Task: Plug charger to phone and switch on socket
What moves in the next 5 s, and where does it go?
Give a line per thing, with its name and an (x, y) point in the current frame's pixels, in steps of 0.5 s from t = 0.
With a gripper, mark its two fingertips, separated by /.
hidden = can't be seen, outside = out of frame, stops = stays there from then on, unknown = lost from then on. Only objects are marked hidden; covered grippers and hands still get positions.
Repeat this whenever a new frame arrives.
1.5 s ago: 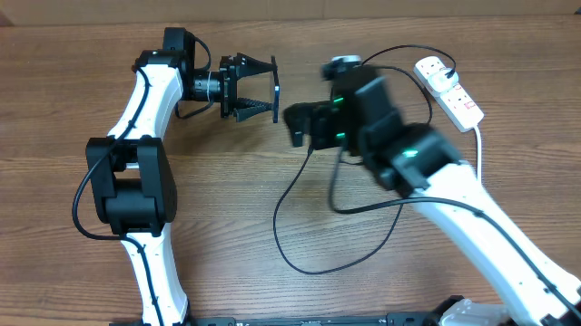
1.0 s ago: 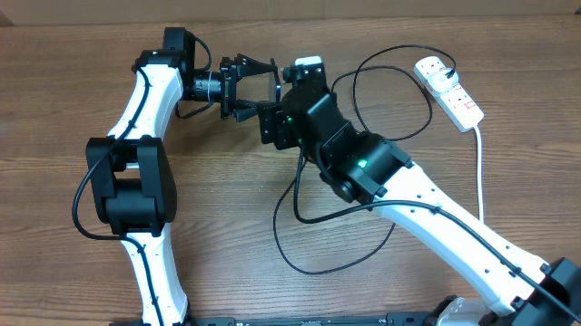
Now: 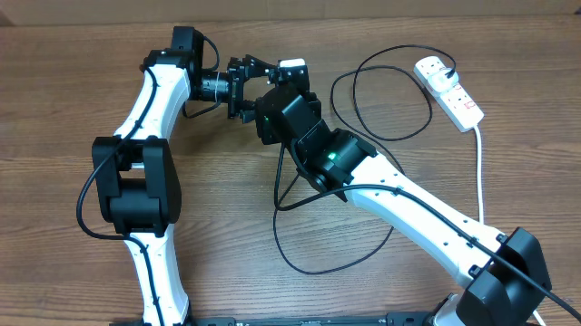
Galaxy smartphone: (281, 91) (281, 91) (281, 91) (283, 91) (283, 90) (288, 89) (295, 89) (293, 93) (291, 94) (291, 91) (290, 87)
robot's left gripper: (279, 106)/(283, 76) (279, 106)/(283, 76) (279, 106)/(283, 75) (283, 106)/(286, 76) (282, 105)/(286, 74) (280, 105)/(287, 70) (280, 94)/(286, 67) (284, 85)/(286, 67) (285, 83)/(286, 68) (285, 76)/(285, 76) (285, 74)/(285, 74)
robot's right gripper: (263, 103)/(291, 99) (277, 99)/(294, 97) (278, 99)/(291, 98) (280, 101)/(288, 100) (289, 99)/(289, 99) (292, 97)/(292, 97) (297, 94)/(297, 95) (293, 97)/(293, 97) (291, 95)/(291, 95) (291, 91)/(291, 91) (274, 75)/(298, 103)

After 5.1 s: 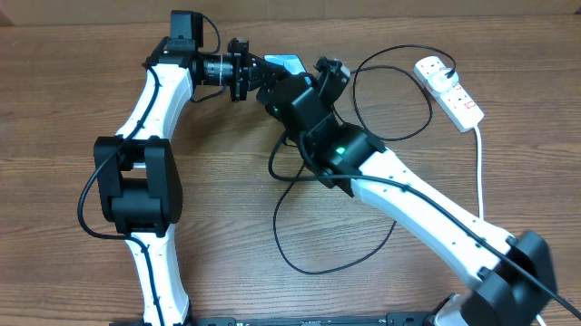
Galaxy smartphone: (290, 87) (269, 89) (251, 91) (242, 92) (233, 93) (233, 93) (233, 93) (233, 93) (248, 76) (256, 49) (261, 44)
black charger cable: (360, 155) (360, 155) (360, 155) (360, 155) (360, 155) (360, 155) (360, 155) (360, 155) (359, 154) (356, 149) (354, 145)
robot's left gripper: (284, 74)/(284, 74) (279, 78)/(279, 78) (241, 82)/(241, 82) (231, 84)/(231, 84) (231, 84)/(231, 84) (231, 84)/(231, 84) (231, 84)/(231, 84) (231, 84)/(231, 84) (242, 74)/(242, 74) (247, 43)/(247, 43) (260, 39)/(260, 39)
robot's right gripper: (272, 75)/(303, 98) (330, 84)/(365, 101) (323, 109)/(351, 121) (314, 133)/(338, 140) (301, 150)/(317, 154) (308, 154)/(320, 157) (308, 155)/(317, 158) (311, 157)/(311, 157) (305, 155)/(305, 155) (282, 126)/(282, 126) (271, 127)/(271, 127)

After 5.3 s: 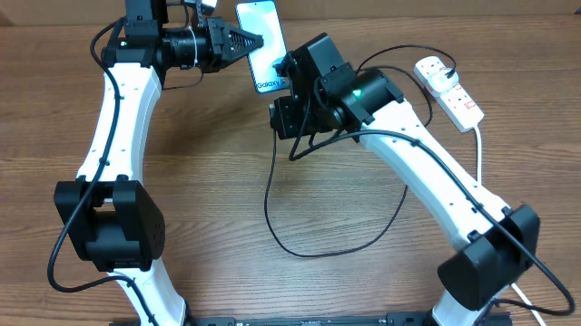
robot's right gripper: (276, 124)/(276, 124) (280, 118)/(280, 118) (280, 117)/(280, 117) (284, 116)/(284, 116) stops

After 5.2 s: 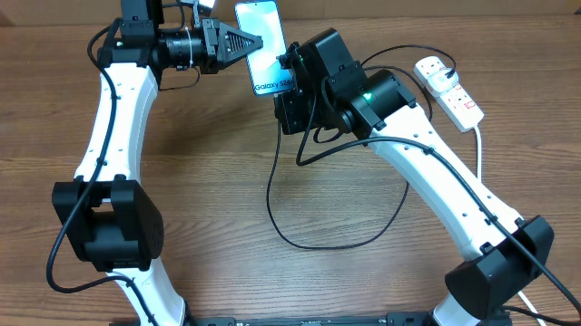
Galaxy smartphone: (263, 48) (263, 48) (261, 50) (256, 48) (252, 51) (249, 52) (246, 47) (250, 46) (257, 57) (273, 76) (282, 80)
robot's left gripper: (262, 45)/(262, 45) (262, 45)/(262, 45) (259, 50)/(259, 50) (256, 50)/(256, 50) (252, 54)/(252, 54) (250, 59)/(250, 59) (251, 58)/(251, 58) (258, 58)/(258, 58) (256, 68)/(256, 68) (278, 87)/(278, 87) (283, 90)/(283, 90)
robot's right gripper: (280, 113)/(280, 113) (279, 112)/(279, 112) (281, 109)/(281, 109) (280, 106)/(280, 106) (280, 105)/(280, 105) (280, 104)/(280, 104) (278, 98)/(281, 97) (265, 102)/(289, 91) (311, 71)/(343, 66) (329, 65)/(339, 67) (313, 81)/(319, 82)

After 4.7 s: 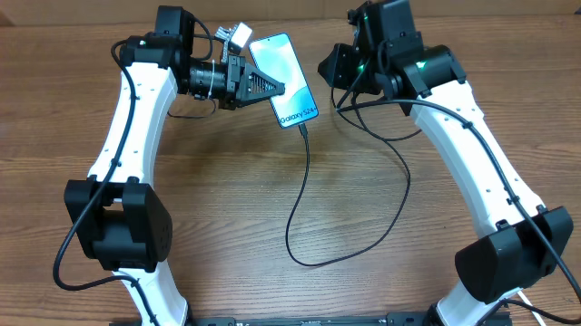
Galaxy smartphone: (283, 81) (282, 80) (281, 77) (282, 72) (282, 64) (283, 61) (284, 60) (283, 60) (278, 67) (273, 87) (281, 112)
robot's left gripper: (283, 90)/(283, 90) (283, 90)/(283, 90) (283, 85)/(283, 85) (281, 76)/(281, 76) (280, 68)/(280, 68) (283, 67)/(283, 67) (284, 67)/(284, 67) (282, 66)/(282, 66) (276, 66)/(276, 66) (282, 102)/(282, 102) (280, 123)/(280, 123)
robot's right gripper: (321, 71)/(328, 72) (309, 84)/(315, 86) (307, 86)/(313, 87) (309, 96)/(325, 99) (310, 124)/(328, 125) (286, 129)/(298, 127) (289, 121)/(291, 121) (290, 118)/(291, 118) (285, 124)/(318, 120) (351, 94)/(389, 101) (387, 86)/(425, 98)

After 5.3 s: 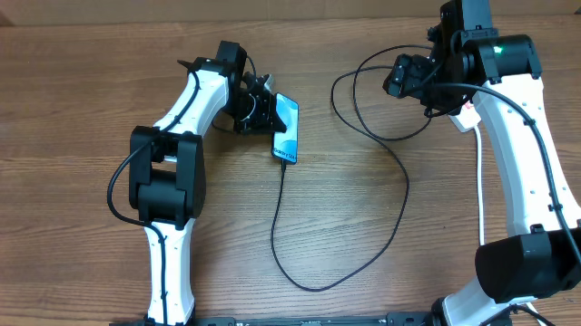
robot's left gripper: (281, 129)/(281, 129) (267, 131)/(274, 130) (244, 130)/(268, 127) (194, 46)/(241, 40) (171, 31)/(224, 25) stops
robot's right gripper: (387, 87)/(425, 99) (391, 86)/(433, 99) (399, 84)/(445, 99) (465, 47)/(509, 71) (467, 66)/(504, 88) (479, 80)/(513, 104) (468, 80)/(500, 104) (464, 81)/(494, 105) (462, 83)/(493, 108) stops

